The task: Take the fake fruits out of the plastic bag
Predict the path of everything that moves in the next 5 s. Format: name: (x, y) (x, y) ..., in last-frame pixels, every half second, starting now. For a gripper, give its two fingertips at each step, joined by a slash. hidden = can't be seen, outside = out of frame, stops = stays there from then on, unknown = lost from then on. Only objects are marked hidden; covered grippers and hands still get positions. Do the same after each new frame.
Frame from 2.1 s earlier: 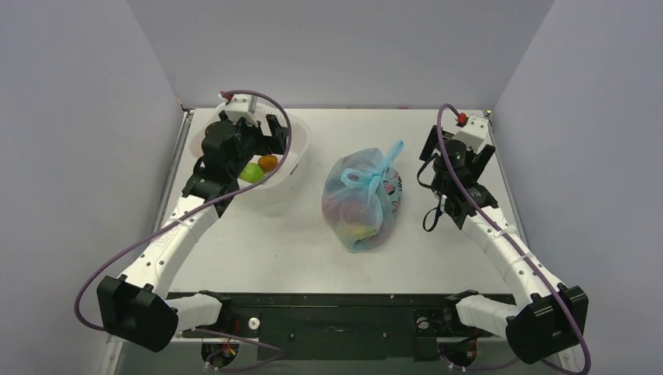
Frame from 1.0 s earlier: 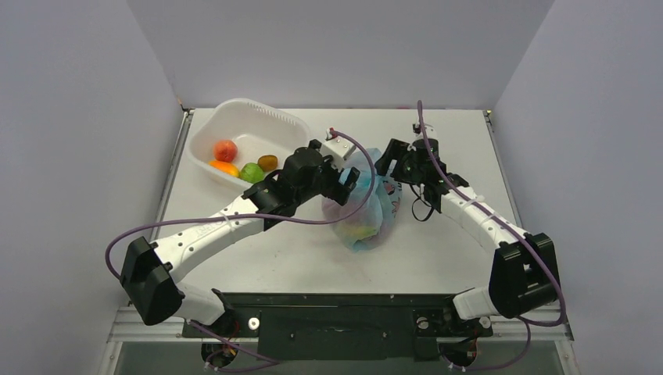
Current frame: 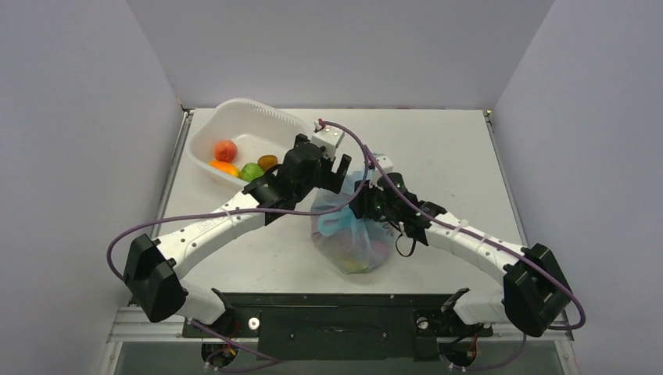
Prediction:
round red fruit: hidden hidden hidden hidden hidden hidden (324, 240) (329, 243) (339, 243) (348, 243) (340, 248)
yellow banana: (353, 263) (357, 264) (359, 267) (359, 267) (359, 267) (362, 262) (364, 257) (369, 259) (377, 257) stops
robot's left gripper: (315, 158)/(343, 172) (340, 181)/(359, 191) (359, 196)/(371, 204) (361, 201)/(363, 202) (349, 194)/(351, 195) (331, 183)/(333, 184) (334, 184)/(336, 185) (336, 185)/(338, 186) (321, 178)/(323, 179) (315, 173)/(317, 173) (324, 168)/(336, 174)
robot's right gripper: (352, 204)/(365, 200) (369, 204)/(385, 201) (368, 211)/(380, 210) (365, 214)/(377, 212) (361, 213)/(370, 212) (377, 209)/(379, 209) (366, 204)/(379, 202) (348, 213)/(364, 209) (377, 205)/(379, 205) (394, 209)/(396, 209) (372, 214)/(375, 213)

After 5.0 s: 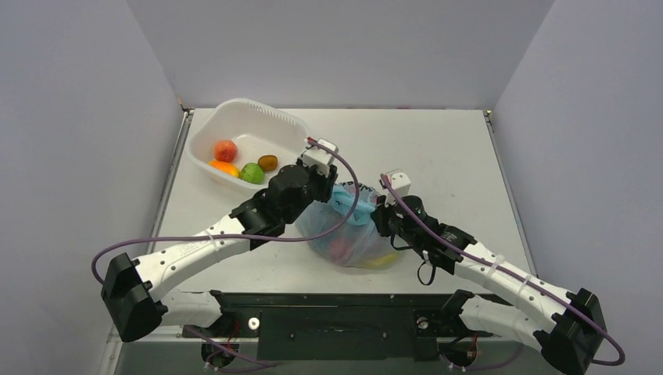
light blue plastic bag: (350, 227) (351, 227) (351, 228) (350, 227) (351, 224) (353, 220) (355, 215) (355, 203) (352, 198) (345, 216) (344, 219)
round red fruit: (339, 249) (339, 249) (339, 249) (339, 249) (341, 249) (345, 249) (348, 245) (352, 235) (352, 228) (343, 246) (340, 249)
yellow banana: (381, 260) (381, 260) (381, 260) (381, 260) (382, 260) (384, 259) (385, 253) (387, 242) (388, 230) (381, 252) (381, 255)
robot's left gripper: (327, 169)/(337, 174) (346, 186)/(353, 192) (341, 185)/(356, 197) (342, 185)/(352, 193) (322, 176)/(324, 177) (326, 172)/(328, 173) (328, 173)/(330, 174) (312, 169)/(314, 170) (300, 163)/(303, 164) (281, 181)/(306, 182) (281, 173)/(317, 181)
robot's right gripper: (372, 214)/(375, 213) (374, 214)/(376, 213) (375, 213)/(378, 212) (375, 214)/(378, 213) (393, 217)/(395, 217) (371, 204)/(392, 197) (344, 190)/(356, 186) (366, 160)/(368, 159) (377, 136)/(379, 136) (368, 166)/(370, 165) (360, 175)/(362, 174)

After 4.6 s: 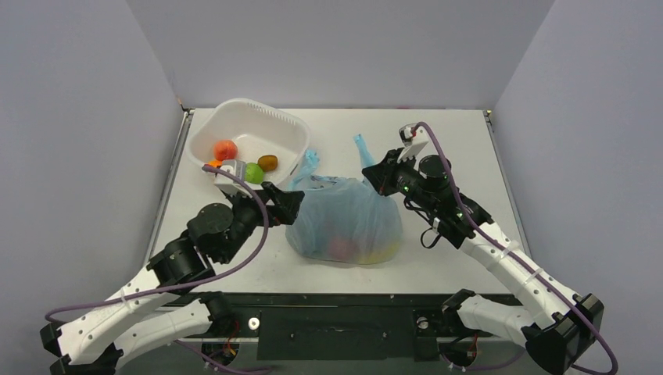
light blue plastic bag: (344, 219) (344, 218) (341, 197) (350, 203) (356, 218) (354, 221) (354, 221) (351, 222) (345, 227) stops
round red fruit: (341, 249) (340, 249) (339, 233) hidden (349, 231) (349, 233) (349, 233) (346, 241) hidden hidden (343, 237)
red apple-like fruit: hidden hidden hidden (385, 215) (382, 223) (381, 228) (381, 228) hidden hidden hidden hidden
bunch of small red fruits: hidden hidden hidden (336, 202) (338, 208) (340, 214) (340, 214) (338, 211) (332, 220) (328, 217) hidden
robot's left gripper: (273, 190)/(304, 191) (289, 170)/(326, 179) (279, 144)/(282, 144) (289, 149)/(291, 148) (292, 211)/(293, 210) (292, 231)/(294, 231) (293, 235)/(294, 235) (285, 237)/(286, 236) (263, 238)/(265, 237) (262, 240)/(263, 239) (259, 242)/(260, 242)
robot's right gripper: (364, 170)/(366, 170) (360, 175)/(362, 175) (379, 157)/(381, 157) (398, 150)/(400, 150) (408, 215)/(414, 216) (419, 212)/(438, 215) (360, 196)/(380, 189) (344, 231)/(355, 226) (340, 263)/(348, 258) (339, 239)/(354, 233) (325, 270)/(336, 262)

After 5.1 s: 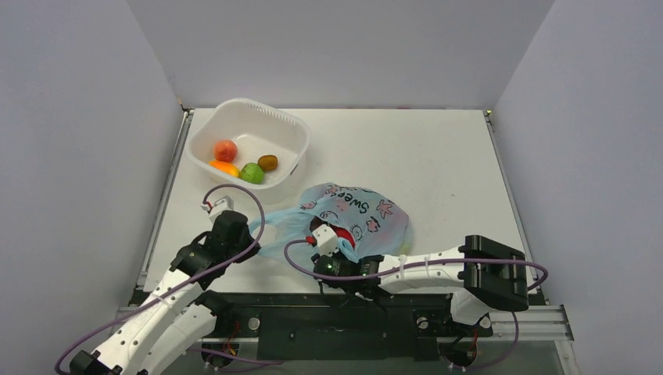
robot's left gripper: (256, 245)/(258, 244) (248, 230)/(271, 220) (308, 225)/(326, 226) (325, 250)/(337, 251) (305, 263)/(327, 263) (343, 228)/(368, 230) (338, 233)/(366, 239) (333, 235)/(364, 242) (332, 237)/(361, 246) (334, 235)/(365, 245) (335, 229)/(365, 237)
robot's right gripper: (328, 267)/(338, 260) (329, 245)/(350, 235) (355, 233)/(368, 231) (380, 244)/(388, 243) (385, 242)/(391, 242) (379, 248)/(384, 247) (384, 245)/(388, 244) (383, 247)/(387, 246) stops

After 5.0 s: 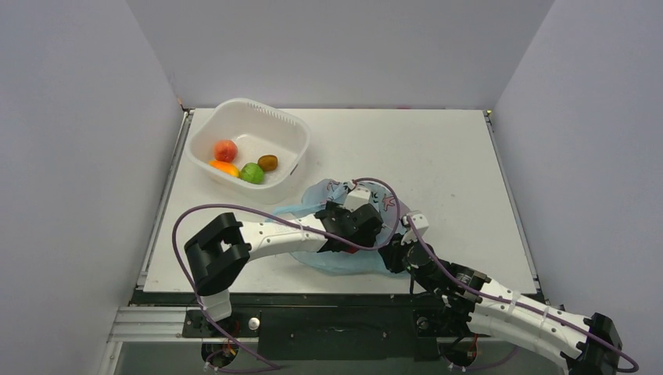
round red fruit: (351, 241) (351, 241) (355, 225) (324, 199) (258, 162) (265, 176) (272, 181) stops
robot's left gripper: (335, 229)/(365, 236) (341, 233)/(360, 238) (351, 221)/(371, 226) (288, 170)/(306, 166) (240, 156)/(257, 147) (246, 166)/(269, 157) (243, 158)/(273, 148) (336, 189)/(367, 202) (342, 224)/(372, 238) (331, 229)/(362, 241) (334, 232)/(364, 243)
robot's right gripper: (380, 249)/(384, 248) (379, 249)/(383, 248) (380, 248)/(384, 247) (385, 245)/(389, 245) (385, 245)/(390, 244) (385, 245)/(389, 245) (385, 246)/(389, 245) (384, 247)/(389, 246) (386, 242)/(393, 241) (411, 216)/(440, 218) (400, 243)/(424, 243)

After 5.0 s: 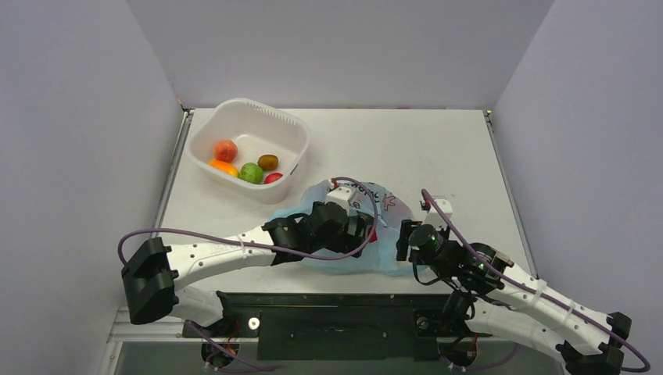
light blue plastic bag: (351, 229) (353, 228) (358, 226) (366, 221) stops
red apple-like fruit: (377, 233) (380, 229) (385, 225) hidden hidden hidden (375, 204) (337, 179) (269, 144) (271, 143) (275, 149)
robot's left gripper: (335, 232)/(365, 243) (351, 233)/(377, 242) (364, 226)/(386, 233) (372, 220)/(400, 226) (375, 232)/(402, 238) (376, 230)/(399, 236) (365, 213)/(390, 220) (336, 187)/(361, 194) (243, 151)/(267, 142) (257, 144)/(277, 135) (265, 154)/(285, 146)
robot's right gripper: (400, 244)/(422, 243) (414, 237)/(416, 237) (412, 232)/(413, 232) (412, 232)/(414, 231) (412, 232)/(414, 231) (414, 231)/(416, 230) stops

